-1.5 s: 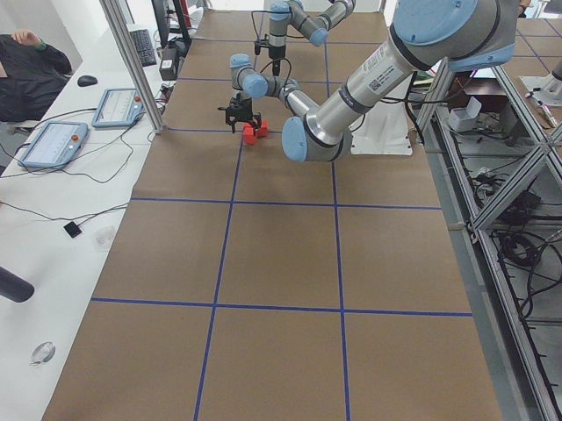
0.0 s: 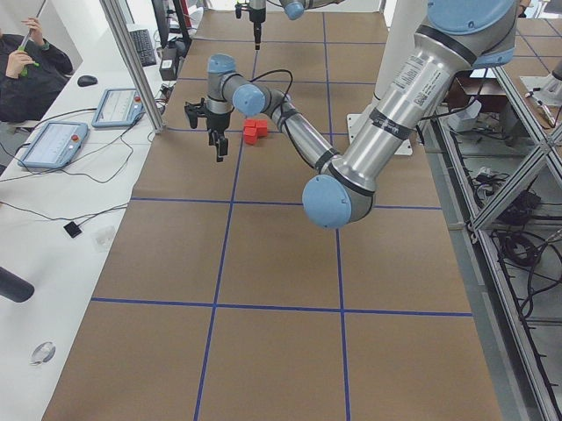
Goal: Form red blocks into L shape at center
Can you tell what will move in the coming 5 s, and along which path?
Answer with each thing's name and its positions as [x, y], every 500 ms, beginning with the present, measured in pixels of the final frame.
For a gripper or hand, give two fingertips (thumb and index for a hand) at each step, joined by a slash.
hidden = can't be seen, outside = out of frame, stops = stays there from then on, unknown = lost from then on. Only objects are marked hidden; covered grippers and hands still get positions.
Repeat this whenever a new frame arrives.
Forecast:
human hand on the left: [26, 54]/[36, 63] [12, 51]/[19, 55] [6, 48]/[12, 52] [5, 46]/[11, 51] [4, 44]/[10, 49] [4, 44]/[10, 50] [4, 46]/[10, 51] [3, 51]/[10, 55] [3, 53]/[10, 57] [4, 50]/[12, 56] [5, 46]/[14, 55]
robot's left gripper: [219, 160]/[211, 145] [231, 197]/[236, 176] [238, 254]/[251, 228] [248, 286]/[259, 258] [251, 301]/[261, 271] [250, 308]/[258, 277] [248, 314]/[257, 284] stops
robot's right gripper: [259, 52]/[259, 43] [262, 20]/[260, 11] [275, 3]/outside [280, 3]/outside [284, 6]/outside stops

